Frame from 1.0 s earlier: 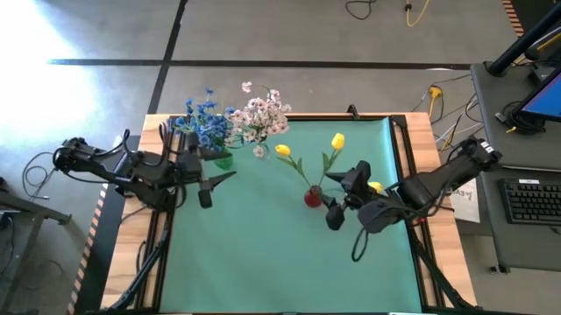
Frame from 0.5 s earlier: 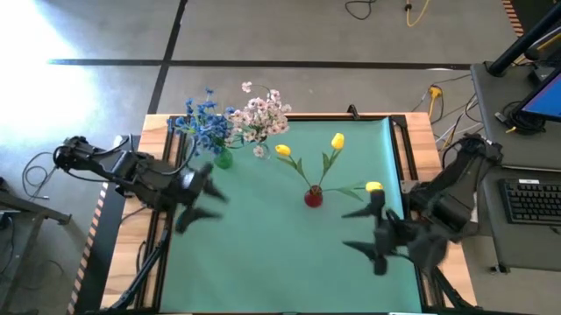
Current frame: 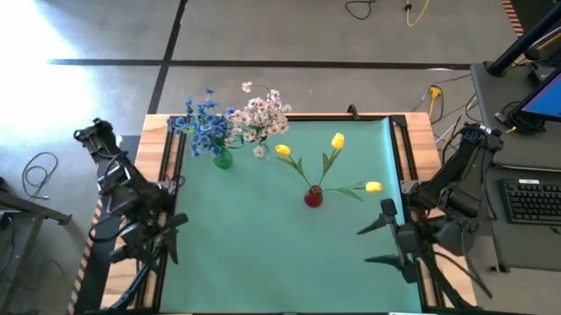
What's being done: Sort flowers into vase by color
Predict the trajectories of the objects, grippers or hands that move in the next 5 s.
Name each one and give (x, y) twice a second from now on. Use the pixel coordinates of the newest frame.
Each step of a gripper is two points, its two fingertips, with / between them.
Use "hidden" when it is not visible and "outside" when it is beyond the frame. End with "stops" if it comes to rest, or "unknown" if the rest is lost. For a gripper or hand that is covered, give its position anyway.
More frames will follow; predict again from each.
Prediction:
robot's left gripper: (175, 266)/(160, 275) (193, 236)/(182, 248) (189, 225)/(179, 237) (201, 215)/(193, 229) (204, 218)/(196, 231) (207, 220)/(199, 233) (210, 223)/(202, 235) (212, 224)/(205, 237) (214, 226)/(207, 238) stops
robot's right gripper: (365, 260)/(357, 235) (373, 245)/(362, 223) (375, 230)/(366, 209) (376, 223)/(369, 202) (394, 220)/(383, 199) (383, 236)/(373, 217) (377, 238)/(366, 221) (370, 236)/(360, 218) (377, 239)/(366, 221) stops

